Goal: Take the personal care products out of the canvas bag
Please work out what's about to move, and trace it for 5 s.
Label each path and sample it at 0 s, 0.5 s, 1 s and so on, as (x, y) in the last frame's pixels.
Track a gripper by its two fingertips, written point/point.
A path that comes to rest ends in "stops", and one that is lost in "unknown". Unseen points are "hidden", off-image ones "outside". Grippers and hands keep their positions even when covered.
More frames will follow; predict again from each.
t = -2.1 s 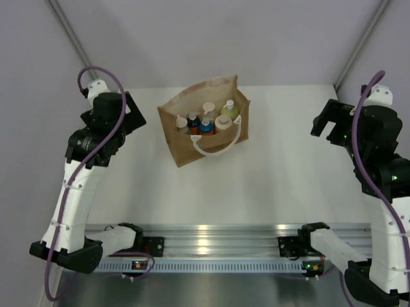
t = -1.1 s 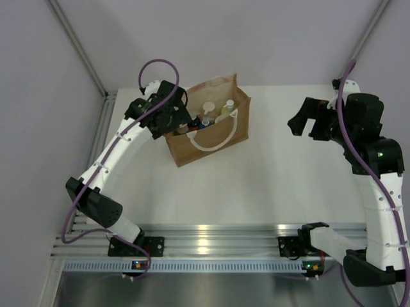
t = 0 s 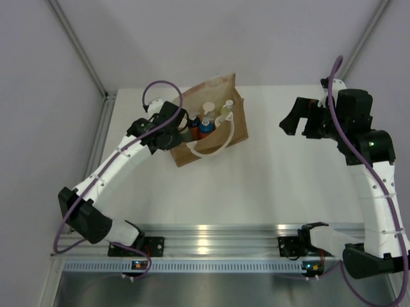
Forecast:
tall beige bottle: (208, 118) (208, 118) (208, 118) (208, 118) (208, 118) hidden hidden hidden (210, 107) hidden (274, 79)
robot's left gripper: (175, 142)/(176, 142) (184, 146)/(186, 146) stops
robot's right gripper: (281, 124)/(303, 126) (243, 122)/(259, 119) (203, 108)/(216, 104) (205, 103)/(221, 102) (199, 101)/(215, 101) (201, 103)/(215, 103) (204, 107)/(213, 108) (203, 108)/(213, 107) (203, 100)/(214, 99) (207, 86)/(218, 84) (263, 46)/(276, 47)

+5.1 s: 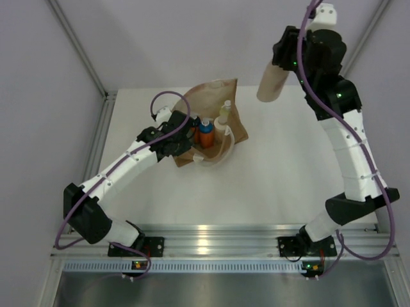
tall beige bottle: (274, 79) (291, 111) (287, 134) stops
wide cream bottle: (221, 130) (221, 130) (221, 130) (221, 130) (221, 130) (221, 130) (222, 130) (222, 129) (222, 128) (224, 117) (245, 101)
robot's left gripper: (186, 147)/(187, 147) (187, 147)/(188, 147) (188, 147)/(189, 146) (190, 145)/(191, 145) (190, 145)/(191, 144) (192, 145)/(193, 144) stops
robot's right gripper: (276, 46)/(289, 48) (290, 107)/(301, 109) (286, 120)/(297, 122) (273, 84)/(293, 85) (208, 108)/(217, 106) (216, 109)/(223, 109) (218, 117)/(229, 117) (217, 118)/(228, 117) (218, 120)/(226, 119) (220, 105)/(228, 104) (234, 78)/(243, 77)

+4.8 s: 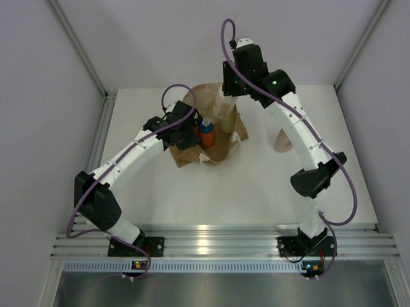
wide cream bottle: (225, 102) (274, 99) (320, 148) (315, 159) (312, 163) (311, 163) (311, 163) hidden (311, 163) stops
robot's right gripper: (225, 88)/(233, 87) (277, 75)/(286, 76) (326, 134)/(335, 137) (319, 148)/(327, 152) (316, 132)/(337, 142) (246, 103)/(265, 102) (211, 109)/(228, 109) (207, 100)/(224, 104) (214, 101)/(229, 106) (217, 103)/(231, 107) (218, 104)/(232, 107)

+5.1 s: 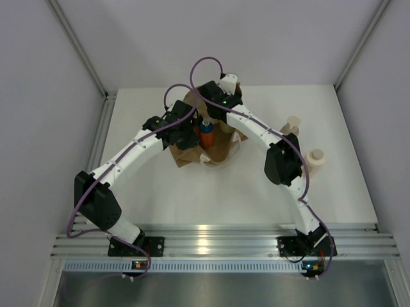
pale green pump bottle: (227, 118) (227, 118) (227, 118) (226, 119) (224, 121) (223, 117) (222, 110) (222, 100) (233, 92) (258, 103) (273, 135)
robot's right gripper: (218, 104)/(232, 108) (225, 105)/(232, 106) (225, 106)/(231, 107) (224, 109)/(229, 109) (220, 112)/(226, 112) (220, 105)/(226, 104) (219, 99)/(225, 97) (219, 84)/(225, 83) (236, 73)/(242, 72) (270, 82)/(277, 81) (278, 127)/(284, 126)

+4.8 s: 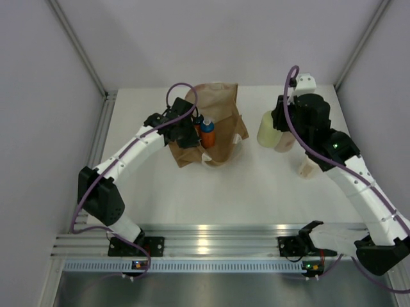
pale green pump bottle: (271, 127) (276, 151) (279, 168) stops
orange bottle with blue top: (207, 134) (207, 134) (207, 134) (207, 134) (207, 134) (207, 135) (207, 135) (206, 136) (206, 136) (208, 132) (215, 116)
robot's left gripper: (197, 145)/(198, 144) (197, 145)/(198, 144) (197, 145)/(198, 144) (197, 145)/(198, 144) (194, 144)/(195, 143) (187, 145)/(188, 145) (183, 146)/(184, 146) (180, 146)/(181, 146) stops
robot's right gripper: (274, 112)/(281, 112) (282, 144)/(288, 144) (282, 156)/(288, 157) (277, 144)/(297, 145) (249, 111)/(265, 109) (207, 122)/(222, 115) (197, 124)/(210, 115) (198, 128)/(206, 123) (201, 127)/(205, 124) (204, 124)/(208, 121) (215, 103)/(220, 100)

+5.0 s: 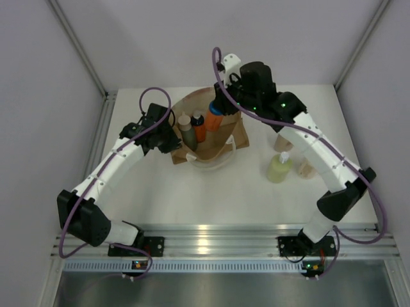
orange bottle with blue top: (215, 116) (240, 142) (253, 167) (256, 182) stops
robot's right gripper: (214, 104)/(218, 101) (241, 114)/(245, 111) (253, 160)/(257, 158) (255, 169)/(262, 167) (248, 160)/(265, 153) (216, 129)/(230, 122) (193, 111)/(205, 106) (187, 115)/(197, 108) (188, 113)/(196, 107) (194, 111)/(202, 106) (193, 117)/(199, 113)

